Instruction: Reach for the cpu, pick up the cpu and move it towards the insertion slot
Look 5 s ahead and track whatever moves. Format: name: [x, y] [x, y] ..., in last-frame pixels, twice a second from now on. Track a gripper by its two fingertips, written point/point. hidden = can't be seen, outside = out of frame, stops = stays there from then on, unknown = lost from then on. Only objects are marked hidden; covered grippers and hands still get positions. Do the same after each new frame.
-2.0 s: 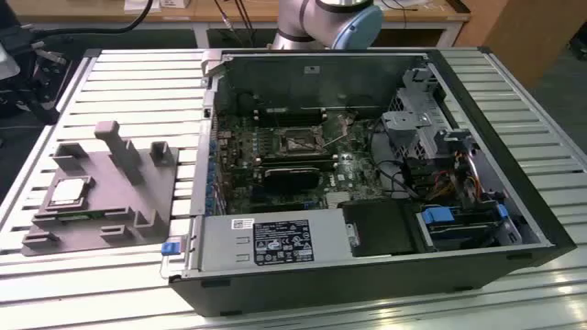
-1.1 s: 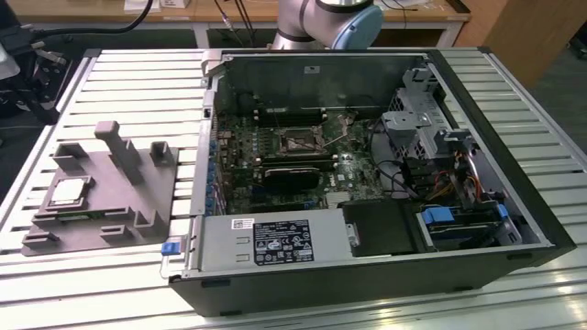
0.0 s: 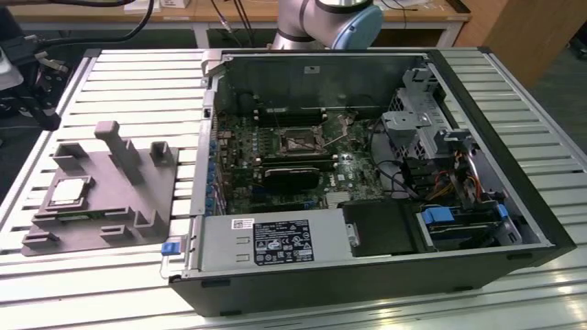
black robot gripper: [48, 126]/[54, 126] [46, 131]/[53, 131] [45, 136]/[51, 136] [43, 142]/[49, 141] [41, 147]/[47, 146] [39, 151]/[45, 150] [36, 155]/[43, 154] [35, 159]/[41, 159] [37, 165]/[44, 164] [40, 169]/[46, 168] [42, 172]/[48, 171]

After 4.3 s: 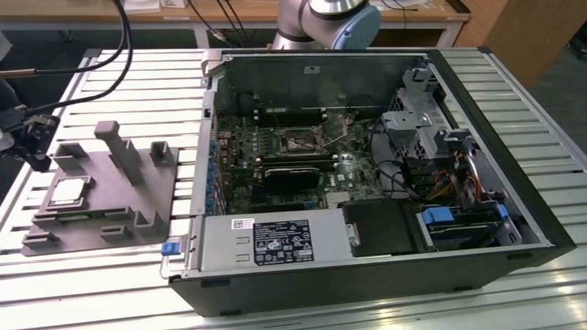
black robot gripper: [39, 168]/[45, 167] [41, 171]/[47, 170] [44, 174]/[50, 173] [46, 177]/[53, 176] [49, 181]/[55, 180] [50, 182]/[56, 181] [51, 184]/[57, 183] [53, 187]/[59, 186] [55, 190]/[61, 189] [59, 192]/[64, 192] [61, 193]/[66, 192]

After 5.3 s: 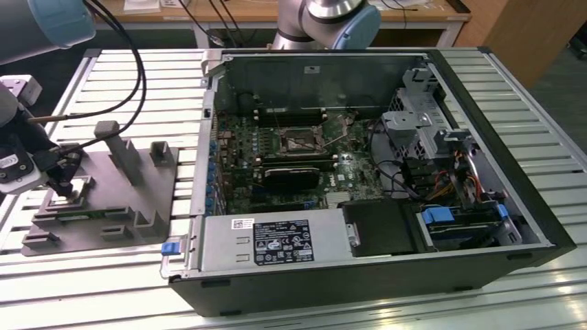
black robot gripper: [62, 193]/[68, 192] [62, 193]/[68, 192] [59, 193]/[72, 192] [51, 193]/[79, 191] [44, 193]/[85, 190] [44, 193]/[86, 190] [45, 194]/[88, 190] stops

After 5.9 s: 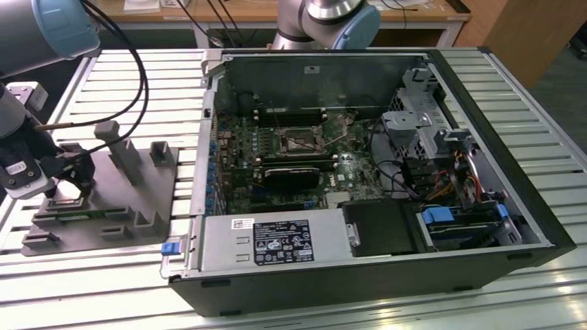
square silver CPU: [68, 191] [68, 191] [68, 191] [68, 191] [67, 190] [66, 189] [64, 188] [62, 186] [59, 182] [55, 179] [50, 175]
black robot gripper: [50, 194]/[86, 192] [50, 194]/[86, 192] [50, 194]/[85, 192] [50, 194]/[85, 192] [50, 194]/[84, 191] [48, 192]/[83, 189] [47, 191]/[82, 188] [45, 189]/[80, 186] [40, 185]/[76, 182] [36, 181]/[72, 179] [32, 178]/[69, 175]

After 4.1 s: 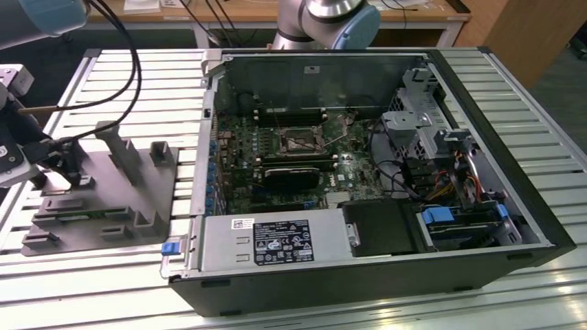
square silver CPU: [58, 181] [54, 178] [49, 174] [43, 168] [38, 163] [32, 156] [24, 148] [16, 140] [7, 132] [1, 124] [0, 115]
black robot gripper: [39, 184]/[75, 181] [35, 181]/[72, 178] [31, 176]/[68, 174] [25, 171]/[62, 168] [19, 166]/[58, 163] [12, 159]/[52, 156] [5, 151]/[45, 148] [0, 142]/[38, 140] [0, 134]/[29, 132] [0, 126]/[20, 123] [0, 116]/[9, 114]

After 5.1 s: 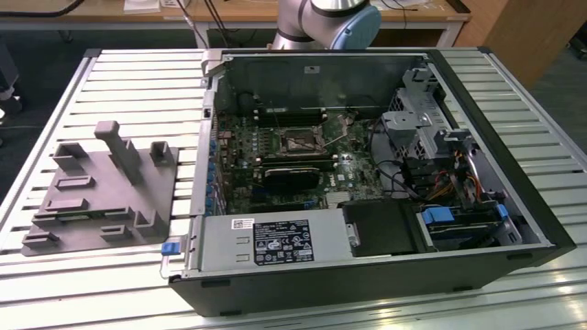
square silver CPU: [0, 114] hidden hidden hidden hidden hidden [7, 93] [19, 93] [35, 92] [52, 91] [68, 91]
black robot gripper: [0, 115]/[7, 113] outside outside outside outside outside [0, 93]/[30, 92] [0, 93]/[44, 92] [13, 93]/[60, 92] [27, 93]/[76, 91] [43, 93]/[93, 91]

